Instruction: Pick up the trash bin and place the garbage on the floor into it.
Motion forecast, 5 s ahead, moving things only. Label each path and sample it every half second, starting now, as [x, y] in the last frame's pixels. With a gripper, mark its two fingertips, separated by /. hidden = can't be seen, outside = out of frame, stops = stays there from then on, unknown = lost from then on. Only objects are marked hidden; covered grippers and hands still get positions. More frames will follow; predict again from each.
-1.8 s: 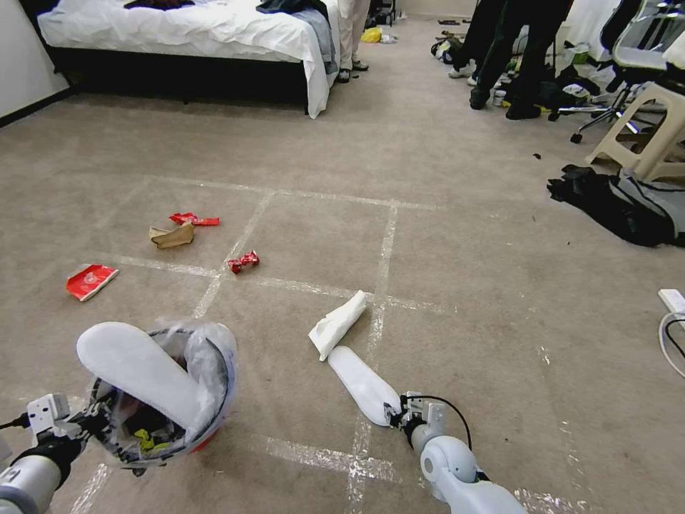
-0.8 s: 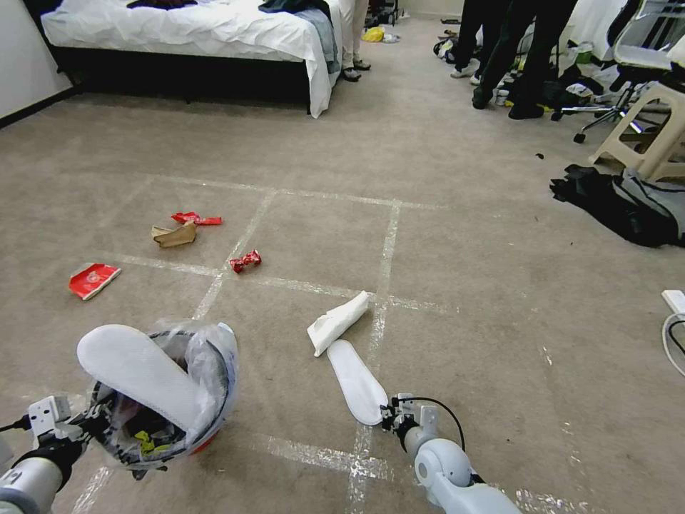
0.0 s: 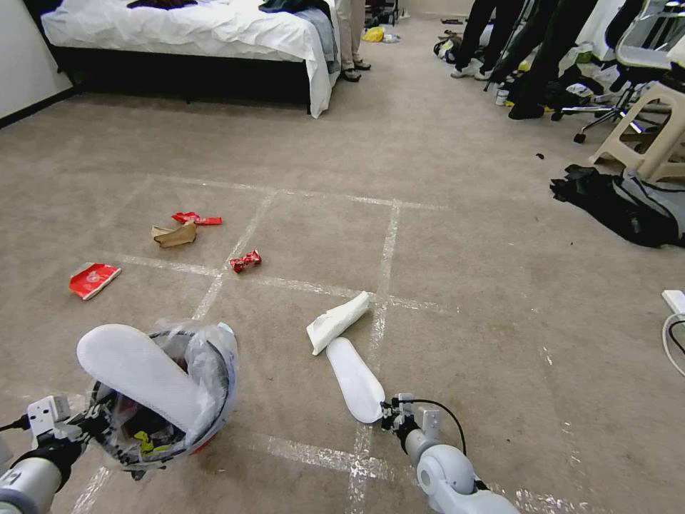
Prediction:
plastic-lined trash bin: [164, 401] [166, 396] [166, 395] [165, 397] [164, 395] [164, 394] [165, 393] [164, 391] [164, 390] [167, 389] [171, 388]
white disposable slipper: [355, 381] [362, 344] [334, 278] [274, 272] [233, 297] [220, 330] [222, 354] [225, 376] [232, 388] [236, 389] [229, 385]
robot's left gripper: [113, 396]/[114, 395] [116, 392]/[117, 391] [117, 391]/[118, 391] [117, 393]/[118, 392] [114, 392]/[115, 391] [116, 391]/[117, 390] [116, 390]/[117, 389] [115, 388]/[116, 388] [113, 389]/[114, 388] [118, 388]/[119, 388] [122, 385]/[123, 385]
robot's right gripper: [383, 402]/[383, 402] [391, 369]/[391, 369] [375, 304]/[375, 304] [334, 277]/[333, 277] [298, 313]/[298, 313] [280, 330]/[279, 330] [265, 355]/[264, 355] [275, 376]/[275, 376] [282, 385]/[282, 385] [287, 385]/[287, 386] [276, 378]/[275, 378]

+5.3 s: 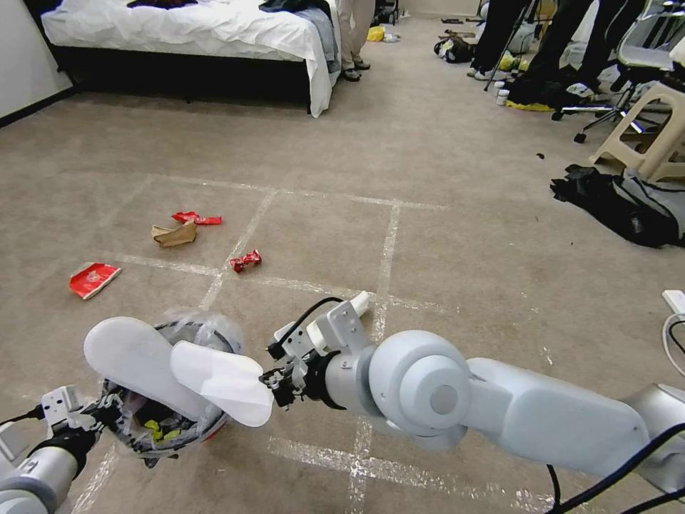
plastic-lined trash bin: [172, 388] [172, 390] [173, 392] [174, 395] [174, 398] [174, 401] [174, 399] [174, 400] [173, 401] [171, 402] [167, 399]
white disposable slipper: [222, 382] [205, 381] [195, 381] [187, 381] [188, 383] [189, 385] [191, 386] [197, 387] [200, 388] [197, 390] [194, 389]
white disposable slipper: [147, 368] [143, 368] [145, 371] [148, 374] [156, 379] [161, 384] [163, 387] [164, 390] [163, 393] [161, 395] [156, 393]
robot's right gripper: [263, 377]/[263, 377] [240, 375]/[240, 376] [212, 373]/[212, 373] [204, 368]/[204, 368] [208, 366]/[208, 366] [209, 369]/[209, 369] [210, 370]/[209, 370] [215, 364]/[202, 373] [226, 346]/[183, 375] [229, 308]/[173, 339] [262, 208]/[205, 215]

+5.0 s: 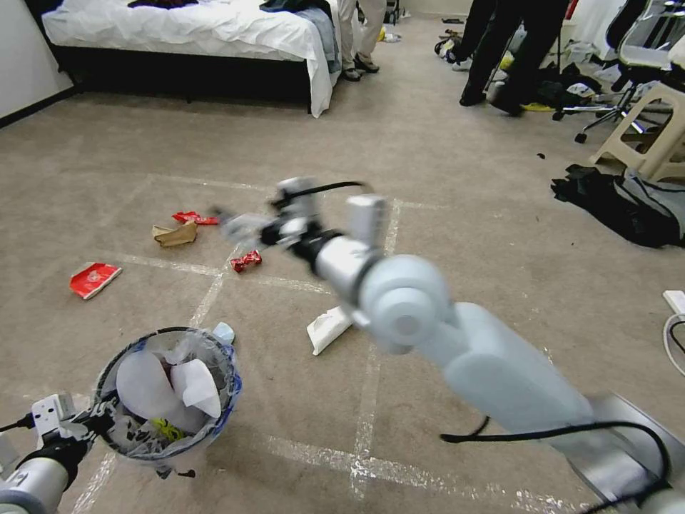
plastic-lined trash bin: [167, 399] [158, 399] [154, 399] [143, 405] [130, 410] [121, 411] [116, 409] [110, 411] [100, 416] [98, 420] [95, 425]
white disposable slipper: [194, 389] [187, 387] [184, 387] [175, 391] [162, 395] [155, 394] [150, 392] [145, 394] [137, 399] [135, 402] [132, 406]
white disposable slipper: [156, 393] [147, 391] [142, 391] [131, 397] [117, 403] [110, 403] [105, 401] [100, 404] [91, 409] [88, 414] [84, 419]
white paper towel: [337, 322] [337, 322] [337, 322] [337, 322] [337, 322] [337, 324] [338, 341] [339, 354] stops
robot's left gripper: [118, 392]/[118, 392] [105, 392]/[106, 392] [100, 393]/[101, 392] [89, 399]/[89, 399] [71, 406]/[72, 405] [68, 405]/[69, 405] [59, 406]/[60, 406] [54, 407]/[55, 407] [41, 414]/[42, 413] [38, 421]/[39, 421] [44, 421]/[45, 421]
robot's right gripper: [262, 208]/[205, 215] [468, 154]/[419, 151] [559, 162]/[501, 155] [585, 223]/[520, 215] [565, 242]/[503, 235] [544, 253]/[485, 249] [530, 255]/[472, 251] [524, 254]/[468, 251] [525, 251]/[467, 250] [497, 245]/[443, 254] [410, 260]/[375, 286]

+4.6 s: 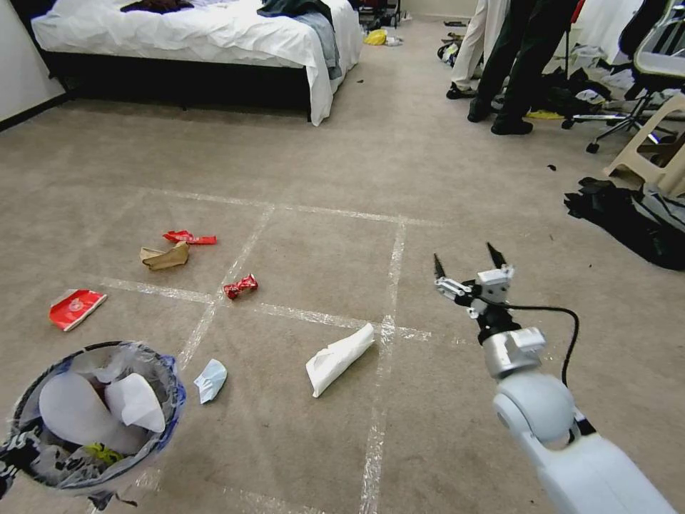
plastic-lined trash bin: [98, 421] [95, 426] [91, 432] [90, 435] [89, 438] [89, 441] [90, 441] [91, 441] [94, 438] [101, 433] [108, 429]
white disposable slipper: [135, 403] [131, 407] [127, 411] [126, 415] [126, 417] [126, 420] [127, 420] [128, 420] [131, 418] [138, 413] [143, 411]
white disposable slipper: [88, 414] [83, 420] [79, 426] [78, 430] [78, 434] [78, 437] [79, 438] [79, 437] [83, 433] [89, 428] [96, 426]
white paper towel: [339, 359] [339, 359] [339, 359] [339, 359] [339, 359] [339, 359] [335, 360] [331, 361] [295, 303] [206, 205] [128, 227]
robot's left gripper: [40, 421]/[41, 420] [42, 423]/[43, 423] [32, 436]/[33, 435] [29, 444]/[30, 444] [27, 448]/[28, 448] [27, 448]/[28, 447] [25, 449]/[26, 448] [29, 448]/[30, 447] [31, 445]/[32, 444] [41, 438]/[42, 438] [49, 433]/[50, 432]
robot's right gripper: [484, 245]/[432, 257] [391, 263]/[361, 293] [337, 296]/[340, 335] [355, 325]/[363, 361] [340, 330]/[348, 365] [339, 339]/[345, 372] [340, 347]/[344, 371] [339, 358]/[340, 364] [306, 315]/[306, 315] [222, 205]/[222, 206] [135, 239]/[135, 239]

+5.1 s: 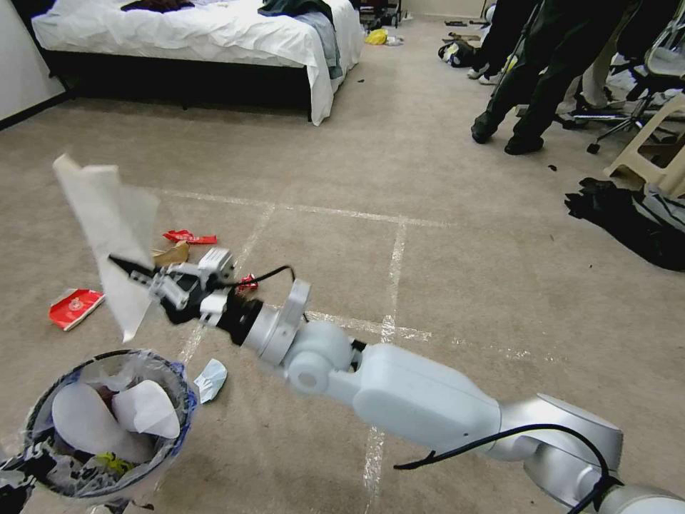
plastic-lined trash bin: [109, 428] [110, 427] [111, 425] [112, 423] [112, 423] [111, 424] [108, 424] [104, 425] [101, 425] [94, 424] [88, 424]
white disposable slipper: [97, 425] [100, 425] [102, 424] [105, 424] [105, 424] [104, 425] [101, 425] [97, 425] [92, 425] [85, 425] [78, 424]
white paper towel: [113, 238] [102, 284] [91, 330] [80, 376] [85, 381] [74, 397] [64, 408] [60, 409] [56, 410] stops
robot's left gripper: [50, 433]/[51, 432] [49, 431]/[50, 431] [59, 427]/[60, 426] [59, 426]/[60, 425] [58, 425]/[59, 425] [57, 427]/[58, 427] [57, 428]/[58, 427] [47, 435]/[48, 434] [39, 430]/[40, 429] [20, 436]/[21, 436] [21, 427]/[22, 427]
robot's right gripper: [124, 251]/[124, 251] [102, 338]/[102, 339] [109, 366]/[108, 366] [96, 392]/[95, 392] [109, 396]/[108, 398] [116, 384]/[95, 416] [133, 363]/[101, 411] [161, 245]/[118, 281] [364, 154]/[317, 166] [513, 150]/[457, 157] [568, 200]/[508, 203]

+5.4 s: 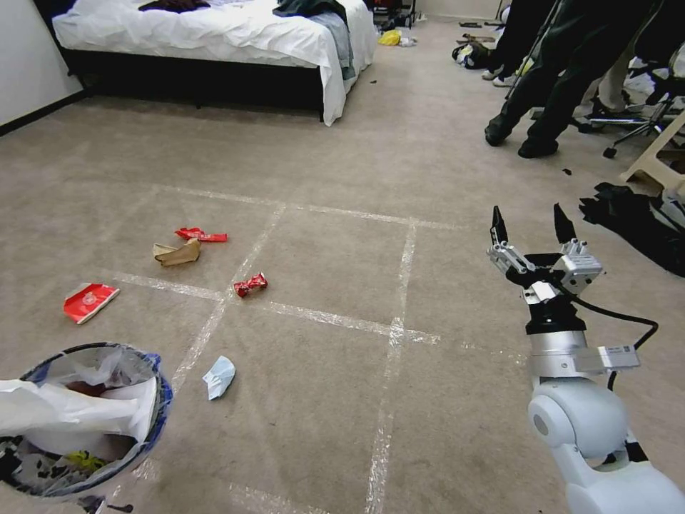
white disposable slipper: [73, 424] [68, 426] [64, 428] stops
robot's left gripper: [18, 429]/[19, 429] [11, 433]/[12, 433] [7, 435]/[8, 435] [3, 438]/[4, 438] [4, 436]/[5, 435] [3, 436]/[4, 435] [4, 434]/[5, 434] [7, 434]/[8, 433] [7, 434]/[8, 434] [6, 433]/[7, 433] [6, 439]/[7, 438]
robot's right gripper: [558, 208]/[499, 210] [550, 212]/[493, 214] [543, 213]/[487, 215] [533, 218]/[478, 220] [527, 221]/[473, 224] [525, 226]/[468, 229] [520, 227]/[463, 231] [516, 228]/[459, 232] [509, 228]/[453, 232] [507, 227]/[451, 232] [462, 267]/[415, 271]

